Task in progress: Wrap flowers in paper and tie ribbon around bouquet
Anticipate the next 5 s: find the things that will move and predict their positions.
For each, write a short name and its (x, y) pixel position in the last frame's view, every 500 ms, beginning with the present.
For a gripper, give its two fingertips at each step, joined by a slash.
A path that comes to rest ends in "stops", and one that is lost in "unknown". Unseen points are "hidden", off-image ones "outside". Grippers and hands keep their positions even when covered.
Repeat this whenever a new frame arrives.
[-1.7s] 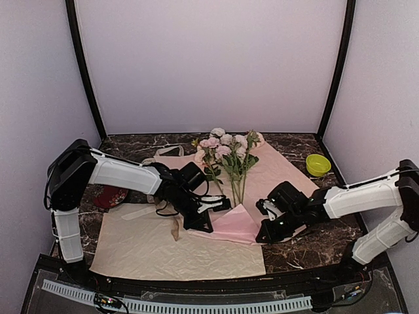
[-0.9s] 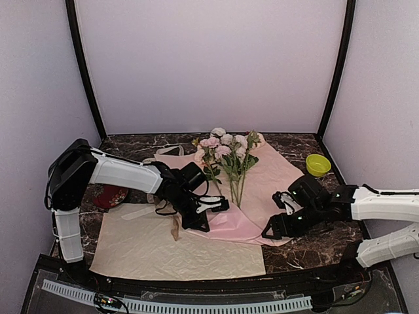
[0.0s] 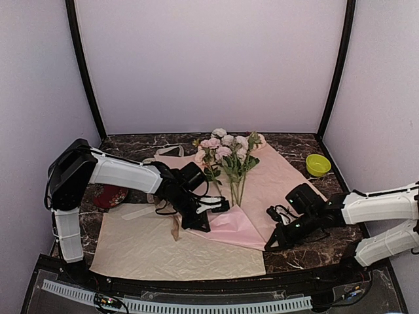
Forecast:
robot's left gripper: (208, 229)/(208, 230) (209, 229)/(209, 229) (208, 229)/(208, 229) (207, 222)/(208, 229) (222, 229)/(222, 230) (212, 231)/(212, 232) (203, 234)/(203, 235) (177, 233)/(177, 233) (215, 222)/(216, 223) (224, 238)/(224, 239) (195, 227)/(195, 228)
robot's right gripper: (267, 248)/(267, 248) (271, 245)/(274, 245) (249, 226)/(252, 225) (252, 243)/(253, 243) (252, 243)/(252, 243) (251, 242)/(252, 242) (252, 243)/(253, 242) (252, 243)/(252, 243) (256, 244)/(257, 244) (262, 246)/(263, 246) (264, 248)/(265, 248)

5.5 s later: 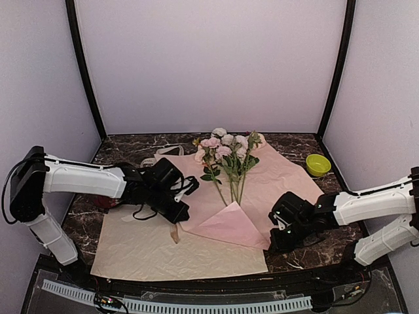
robot's left gripper: (188, 218)/(189, 218) (228, 237)/(228, 237) (237, 232)/(238, 233) (231, 231)/(232, 231) (223, 224)/(224, 226) (164, 171)/(184, 177) (166, 184)/(177, 185) (166, 195)/(173, 195) (167, 187)/(175, 188) (176, 184)/(176, 184) (192, 176)/(193, 176)
robot's right gripper: (270, 250)/(271, 250) (270, 251)/(271, 250) (268, 238)/(273, 238) (254, 213)/(259, 214) (237, 234)/(238, 235) (237, 235)/(238, 235) (220, 229)/(221, 229) (220, 231)/(221, 231) stops

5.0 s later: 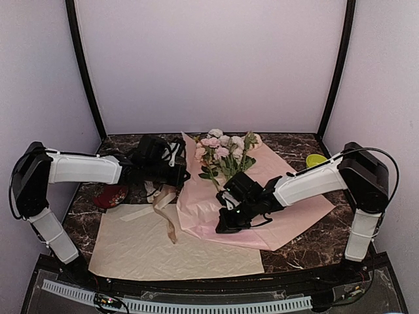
robot's left gripper: (190, 177)/(190, 177) (199, 174)/(199, 174) (178, 193)/(186, 193) (169, 197)/(180, 196) (177, 222)/(191, 219) (180, 231)/(197, 224) (179, 236)/(194, 229) (187, 232)/(190, 231) (204, 218)/(205, 218) (212, 221)/(212, 221) (217, 226)/(217, 226)
robot's right gripper: (217, 231)/(218, 231) (217, 232)/(217, 232) (212, 231)/(212, 231) (212, 231)/(212, 231) (209, 230)/(209, 230) (209, 231)/(209, 230) (209, 231)/(209, 231) (209, 231)/(209, 231) (208, 231)/(209, 231) (215, 231)/(215, 231) (226, 235)/(227, 235)

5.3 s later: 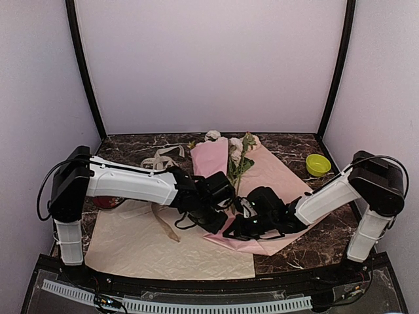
robot's left gripper: (217, 228)/(218, 228) (221, 234)/(221, 234) (224, 235)/(224, 235) (217, 242)/(217, 242) (213, 243)/(213, 244) (207, 242)/(208, 242) (204, 241)/(204, 242) (204, 242)/(205, 242) (204, 242)/(205, 242) (214, 227)/(218, 234) (238, 229)/(240, 236)
robot's right gripper: (225, 234)/(225, 234) (223, 232)/(223, 232) (240, 216)/(241, 217) (243, 195)/(247, 196) (265, 220)/(274, 222) (281, 220)/(291, 222) (251, 177)/(259, 179) (208, 189)/(219, 192) (206, 188)/(210, 190) stops

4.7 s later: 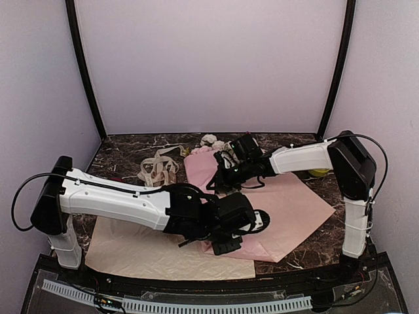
pink wrapping paper: (255, 205) (255, 205) (255, 205) (260, 206) (265, 208) (264, 209) (264, 207) (268, 209) stops
bunch of pink and white flowers: (225, 167) (225, 167) (225, 167) (229, 168) (234, 169) (233, 169) (233, 169) (239, 169) stops
robot's left gripper: (234, 230)/(237, 237) (234, 232)/(236, 239) (224, 238)/(226, 243) (224, 240)/(226, 245) (225, 241)/(227, 248) (239, 240)/(241, 250) (238, 243)/(240, 252) (243, 242)/(246, 252) (227, 209)/(235, 225) (230, 235)/(235, 251) (230, 245)/(230, 247)
robot's right gripper: (207, 188)/(208, 188) (208, 187)/(208, 187) (210, 185)/(210, 185) (222, 178)/(222, 178) (242, 197)/(242, 197) (241, 195)/(241, 195) (240, 184)/(240, 184) (248, 200)/(248, 200) stops

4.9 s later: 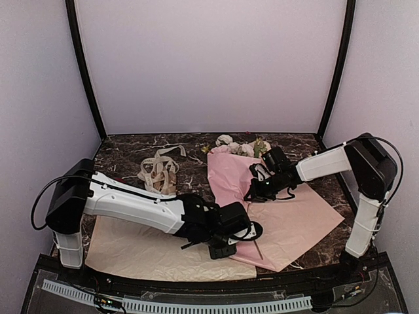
robot's left gripper: (230, 244)/(230, 247) (231, 251)/(231, 252) (230, 256)/(230, 263) (234, 246)/(232, 260) (232, 244)/(233, 252) (233, 250)/(234, 259) stops
robot's right gripper: (246, 199)/(246, 199) (246, 198)/(246, 198) (248, 201)/(249, 201) (247, 200)/(247, 200) (247, 200)/(247, 200) (251, 192)/(259, 193) (259, 232)/(266, 233) (255, 237)/(257, 238) (250, 237)/(251, 237) (274, 205)/(286, 210) (282, 225)/(286, 227)

